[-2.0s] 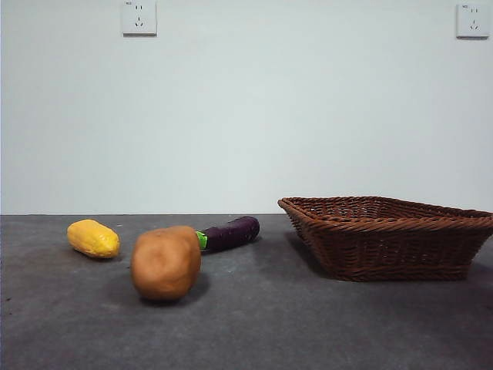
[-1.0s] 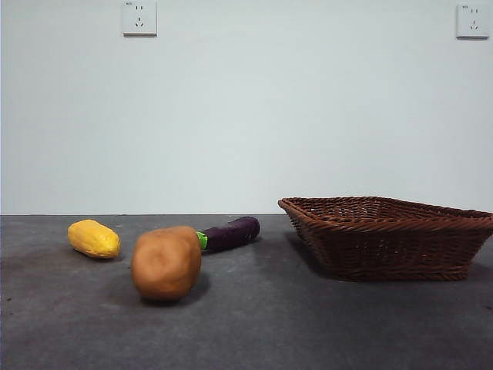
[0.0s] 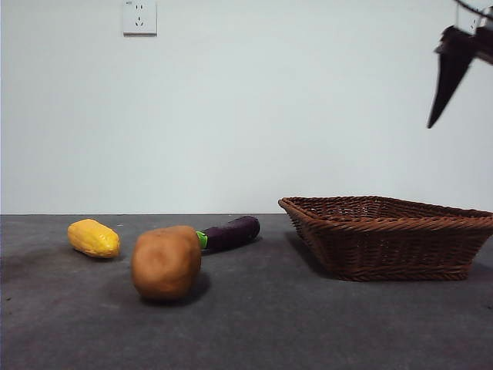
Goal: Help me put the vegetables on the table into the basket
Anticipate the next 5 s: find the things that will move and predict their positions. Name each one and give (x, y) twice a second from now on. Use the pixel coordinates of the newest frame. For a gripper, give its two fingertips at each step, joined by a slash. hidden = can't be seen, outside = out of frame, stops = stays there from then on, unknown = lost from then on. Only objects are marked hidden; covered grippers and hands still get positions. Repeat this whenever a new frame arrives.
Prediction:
brown wicker basket: (388, 238) (388, 238) (386, 238) (398, 193) (410, 86) (416, 41) (419, 44) (401, 75) (335, 82) (351, 88) (408, 115)
yellow corn cob: (93, 239) (93, 239) (93, 239) (93, 239) (93, 239) (86, 240) (126, 155) (244, 39) (243, 59) hidden (349, 127)
left gripper: outside outside (0, 220)/(12, 207) (47, 163)/(73, 148) (48, 205)/(106, 190) (50, 251)/(105, 235) (108, 157)/(146, 154) (223, 51)/(269, 35) (227, 62)/(269, 52) (215, 81)/(278, 37) (142, 92)/(214, 57)
right gripper: (429, 128)/(491, 150) (395, 184)/(462, 199) (415, 216)/(437, 218) (432, 171)/(442, 168) (460, 63)/(470, 60) outside outside (441, 39)/(452, 35) (387, 54)/(400, 51) (395, 60)/(408, 57) (459, 85)/(470, 82)

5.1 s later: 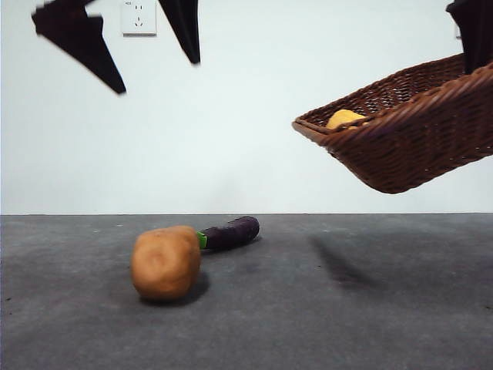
brown wicker basket: (422, 122) (431, 125) (433, 126) (431, 125) (407, 115) (374, 100) (391, 114) (456, 126) stops
yellow corn cob: (349, 127) (363, 129) (366, 130) (363, 130) (321, 123) (275, 113) (302, 124) (386, 130) stops
brown potato: (166, 263) (166, 263) (171, 235) (203, 146) (333, 18) (366, 69) (356, 104) (429, 120) (434, 118) (438, 117) (439, 117)
left gripper: (123, 93)/(197, 63) (121, 228)/(204, 209) (143, 232)/(211, 219) (173, 151)/(238, 142) (302, 44)/(365, 21) (325, 77)/(408, 40) (279, 41)/(353, 16) (185, 150)/(241, 135) (211, 202)/(258, 195) (208, 234)/(250, 231) (207, 234)/(237, 233)
right gripper: (475, 91)/(486, 88) (488, 94)/(491, 91) (490, 94)/(491, 91) (487, 93)/(490, 90) (457, 78)/(468, 75) (424, 65)/(436, 62) (418, 79)/(431, 76) outside outside outside outside

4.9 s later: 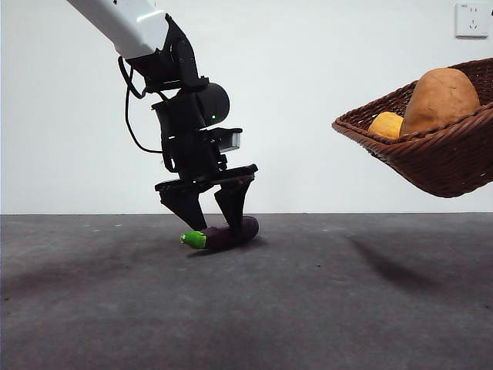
brown wicker basket: (459, 126) (460, 127) (439, 135) (388, 116) (358, 88) (385, 138) (390, 219) (395, 238) stops
yellow corn cob: (390, 129) (392, 131) (375, 137) hidden hidden hidden (324, 210) (330, 220) stops
brown potato: (438, 117) (442, 117) (417, 124) (363, 101) hidden (361, 119) (371, 208) (380, 226) stops
purple eggplant: (221, 234) (219, 230) (255, 42) (321, 48) hidden hidden hidden hidden hidden hidden hidden
left gripper: (206, 234)/(237, 233) (212, 230)/(233, 230) (240, 39)/(267, 33) (305, 45)/(342, 37) (297, 54)/(364, 33) outside outside outside outside outside outside
right gripper: outside outside outside (447, 99)/(458, 96) (420, 73)/(431, 71) (431, 111)/(442, 110) (422, 194)/(433, 195) (431, 221)/(441, 221) (411, 146)/(475, 173) outside outside

